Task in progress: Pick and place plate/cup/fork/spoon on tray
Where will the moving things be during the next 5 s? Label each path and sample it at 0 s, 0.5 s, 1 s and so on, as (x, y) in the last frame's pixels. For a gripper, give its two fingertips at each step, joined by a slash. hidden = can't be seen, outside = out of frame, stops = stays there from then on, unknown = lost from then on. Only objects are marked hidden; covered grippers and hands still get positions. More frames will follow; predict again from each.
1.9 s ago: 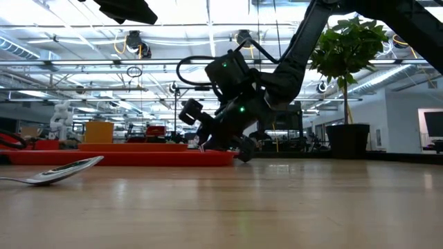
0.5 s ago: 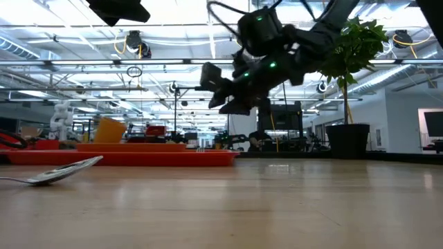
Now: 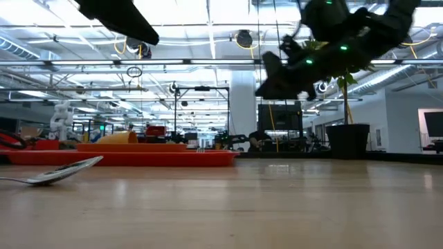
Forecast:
orange plastic cup: (116, 142) (116, 142) (115, 142) (115, 142) (114, 142) (116, 138) (119, 132) (116, 129) (113, 129) (119, 130) (121, 130)
robot's left gripper: (159, 43)/(158, 40) (150, 87)/(157, 89) (145, 126)/(153, 129) (134, 122)/(140, 128) (128, 128)/(134, 133) (125, 130)/(129, 134) (129, 122)/(129, 122) (110, 106)/(111, 106) (109, 114)/(110, 115) (116, 108)/(116, 108) (115, 114)/(115, 114)
robot's right gripper: (257, 95)/(264, 98) (284, 107)/(290, 112) (279, 100)/(284, 105) (280, 105)/(285, 109) (279, 105)/(284, 109) (279, 104)/(283, 108) (279, 104)/(283, 108) (278, 104)/(282, 108) (286, 115)/(290, 119) (287, 110)/(290, 115) (287, 110)/(290, 114)

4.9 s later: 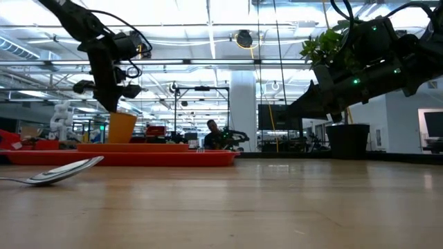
orange plastic cup: (121, 129) (118, 131) (116, 133) (114, 135) (114, 135) (118, 137) (128, 140) (143, 141) (154, 142) stops
robot's left gripper: (115, 114)/(115, 114) (113, 116)/(114, 116) (111, 117)/(113, 117) (109, 120)/(111, 120) (110, 118)/(112, 118) (112, 111)/(115, 111) (120, 136)/(122, 137) (126, 129)/(128, 130) (162, 85)/(164, 85) (175, 107)/(186, 111) (169, 125)/(180, 129)
robot's right gripper: (286, 110)/(290, 114) (287, 110)/(290, 115) (287, 110)/(290, 115) (287, 110)/(290, 115) (287, 110)/(290, 115) (287, 110)/(290, 115) (284, 102)/(288, 107) (283, 100)/(287, 105) stops

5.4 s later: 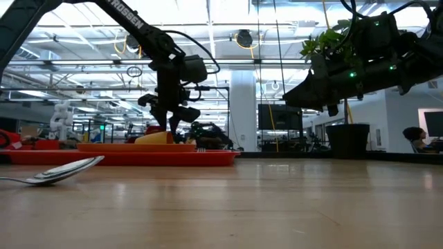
orange plastic cup: (154, 142) (150, 142) (147, 142) (143, 138) (125, 132) (105, 142) (108, 142) (108, 142) (106, 142) (102, 142) (102, 142)
robot's left gripper: (167, 129)/(174, 132) (161, 130)/(167, 133) (161, 131)/(161, 131) (153, 116)/(153, 116) (128, 116)/(128, 116) (111, 115)/(111, 115) (130, 112)/(134, 114) (125, 125)/(135, 132) (118, 125)/(125, 131) (120, 119)/(127, 126) (118, 124)/(125, 129)

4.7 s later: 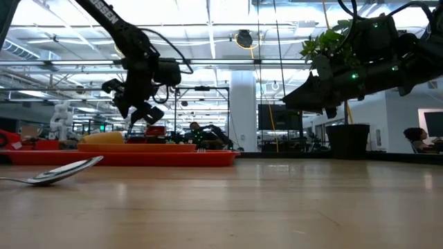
orange plastic cup: (102, 142) (102, 142) (97, 142) (92, 142) (90, 142) (90, 142) (85, 142) (76, 142) (72, 142) (67, 142) (59, 142)
robot's left gripper: (126, 118)/(133, 124) (116, 124)/(123, 130) (112, 127)/(118, 133) (116, 115)/(122, 121) (100, 115)/(107, 120) (102, 124)/(110, 128) (101, 136)/(109, 140) (96, 126)/(103, 130) (99, 112)/(107, 118) (84, 124)/(94, 129) (83, 127)/(98, 135)

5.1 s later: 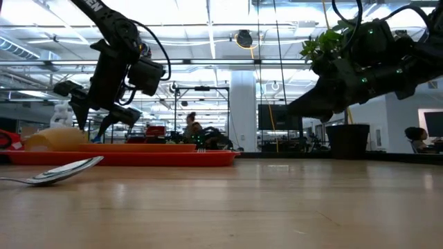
orange plastic cup: (57, 142) (60, 141) (60, 141) (60, 141) (60, 141) (58, 138) (70, 126) (126, 116) (114, 126) (107, 132) (105, 134)
robot's left gripper: (82, 129)/(99, 136) (108, 112)/(120, 117) (85, 109)/(94, 115) (72, 118)/(85, 118) (57, 130)/(67, 125) (66, 132)/(70, 127) (87, 119)/(88, 119) (138, 107)/(139, 107) (125, 122)/(125, 123) (121, 124)/(122, 125) (116, 124)/(119, 125)
robot's right gripper: (288, 107)/(287, 112) (296, 122)/(294, 125) (299, 122)/(296, 127) (297, 119)/(295, 125) (287, 106)/(287, 113) (284, 98)/(284, 106) (284, 98)/(284, 105) (285, 101)/(285, 108) (287, 108)/(288, 115) stops

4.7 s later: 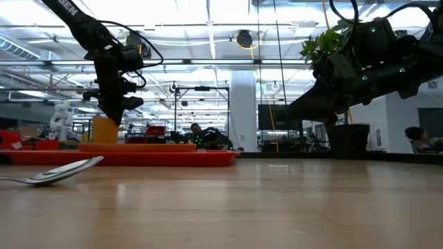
orange plate: (136, 149) (136, 149) (136, 149) (136, 149) (134, 149) (130, 149) (127, 149) stops
robot's left gripper: (118, 125)/(120, 125) (116, 124)/(120, 125) (120, 103)/(125, 105) (149, 78)/(151, 77) (182, 80)/(180, 78) (186, 140)/(186, 142) (176, 148)/(176, 149) (190, 124)/(190, 125) (166, 103)/(166, 103) (140, 96)/(139, 96) (141, 89)/(141, 89)
robot's right gripper: (288, 108)/(288, 115) (288, 106)/(288, 113) (288, 105)/(288, 112) (247, 84)/(249, 90) (234, 87)/(234, 88) (258, 76)/(258, 76) (261, 74)/(261, 74) (264, 79)/(264, 79) (233, 105)/(234, 105) (208, 147)/(208, 147) (201, 160)/(201, 160)

